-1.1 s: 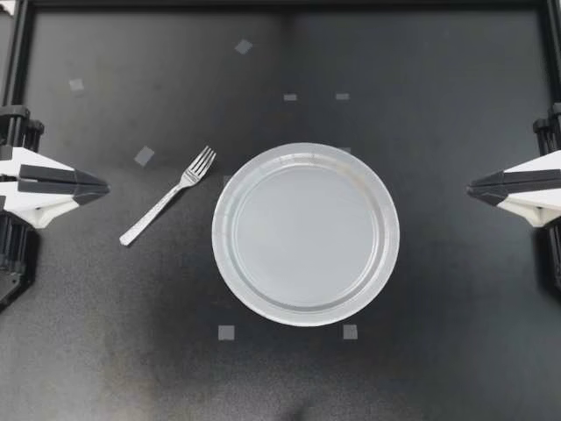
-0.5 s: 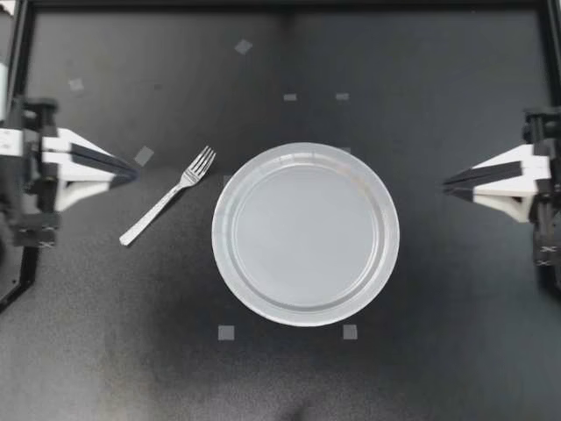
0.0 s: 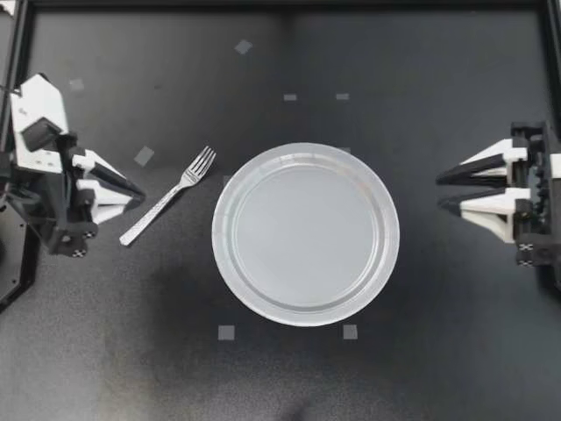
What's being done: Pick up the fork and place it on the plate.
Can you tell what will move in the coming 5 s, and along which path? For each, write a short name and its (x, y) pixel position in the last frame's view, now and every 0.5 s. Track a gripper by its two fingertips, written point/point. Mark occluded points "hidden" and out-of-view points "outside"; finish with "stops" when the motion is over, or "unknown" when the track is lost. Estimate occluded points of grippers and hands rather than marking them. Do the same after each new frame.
silver fork: (169, 196) (169, 196) (169, 196) (169, 196) (169, 196) (222, 112) (245, 105) (283, 130) (289, 137) (300, 141) (342, 156)
robot's left gripper: (139, 191)/(144, 211) (157, 195)/(173, 228) (161, 181)/(178, 213) (168, 181)/(185, 212) (174, 196)/(176, 199) (219, 78)/(220, 82) (252, 120)/(252, 125) (282, 133)/(282, 138) (286, 140)/(286, 145) (292, 107)/(292, 188) (221, 116)/(217, 202)
robot's right gripper: (443, 210)/(445, 174) (420, 221)/(426, 188) (422, 220)/(428, 188) (423, 226)/(428, 195) (422, 230)/(426, 197) (406, 215)/(404, 172) (315, 209)/(317, 152) (289, 203)/(292, 147) (285, 186)/(285, 177) (285, 190)/(285, 181) (374, 198)/(375, 191)

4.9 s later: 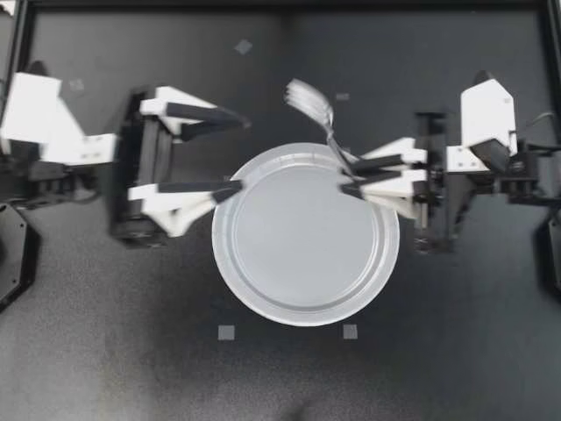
silver fork: (327, 132) (404, 248) (403, 252) (402, 255) (402, 260) (411, 273) stops
robot's left gripper: (242, 109)/(238, 197) (201, 126)/(197, 209) (197, 133)/(194, 214) (193, 133)/(190, 216) (192, 133)/(190, 216) (190, 133)/(187, 216) (168, 120)/(164, 209) (177, 136)/(174, 220) (134, 120)/(129, 210) (144, 125)/(139, 213) (158, 129)/(154, 216)
robot's right gripper: (345, 179)/(345, 171) (459, 293)/(462, 287) (452, 298)/(456, 294) (442, 305)/(447, 300) (426, 321)/(455, 294) (424, 311)/(452, 284) (390, 233)/(392, 186) (401, 253)/(390, 190) (398, 245)/(389, 181) (399, 245)/(389, 180) (393, 247)/(384, 183)

